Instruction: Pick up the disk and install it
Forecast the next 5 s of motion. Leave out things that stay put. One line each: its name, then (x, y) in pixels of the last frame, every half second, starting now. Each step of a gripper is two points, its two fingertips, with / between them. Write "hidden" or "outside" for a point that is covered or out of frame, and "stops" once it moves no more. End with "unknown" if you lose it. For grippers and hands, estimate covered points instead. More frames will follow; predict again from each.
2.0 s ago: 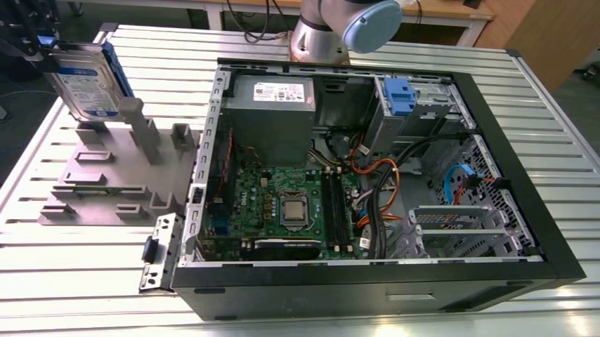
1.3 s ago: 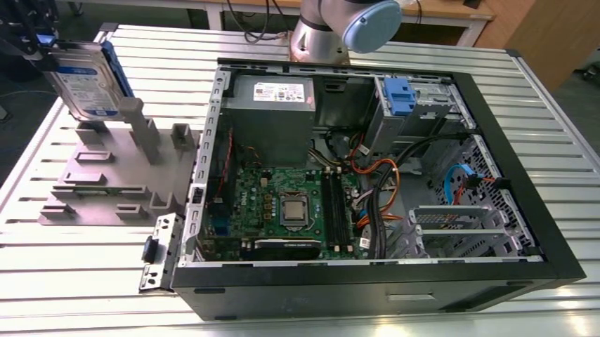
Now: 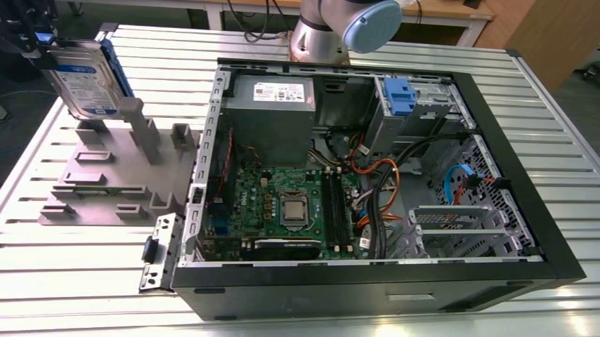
gripper: (59, 56)/(51, 67) (59, 55)/(50, 66) (58, 55)/(50, 66) (58, 54)/(50, 66) (57, 52)/(48, 63) (56, 51)/(48, 63) (56, 51)/(47, 62) (56, 51)/(47, 62) (55, 49)/(46, 60) (53, 46)/(44, 57) (52, 44)/(43, 55)

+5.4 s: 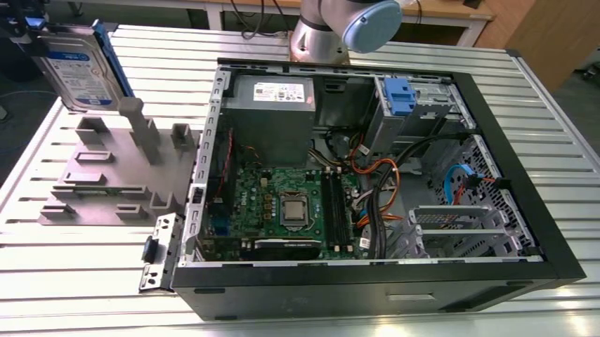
gripper: (51, 43)/(42, 54) (51, 42)/(42, 53) (50, 41)/(41, 52) (49, 40)/(40, 51) (48, 38)/(39, 50) (48, 38)/(39, 49) (47, 37)/(38, 48) (47, 35)/(37, 46) stops

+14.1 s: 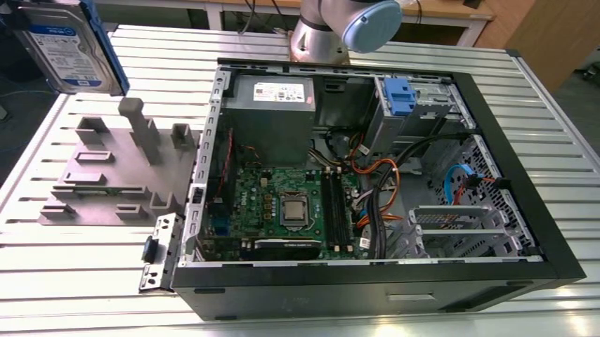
gripper: (35, 17)/(25, 28) (35, 15)/(24, 27) (34, 14)/(23, 25) (33, 13)/(23, 24) (32, 12)/(22, 23) (32, 11)/(21, 22) (31, 10)/(20, 21) (31, 9)/(20, 20) stops

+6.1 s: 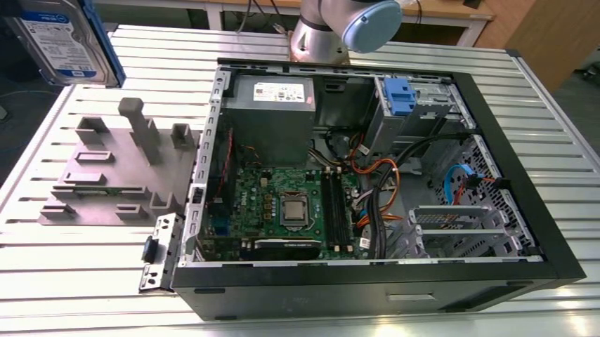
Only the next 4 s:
hard disk in blue caddy: (63, 34) (62, 32) (61, 31) (60, 30) (59, 28) (58, 27) (57, 25) stops
gripper: (27, 3)/(16, 14) (26, 1)/(15, 12) outside/(14, 11) outside/(13, 9) outside/(12, 8) outside/(11, 6) outside/(10, 4) stops

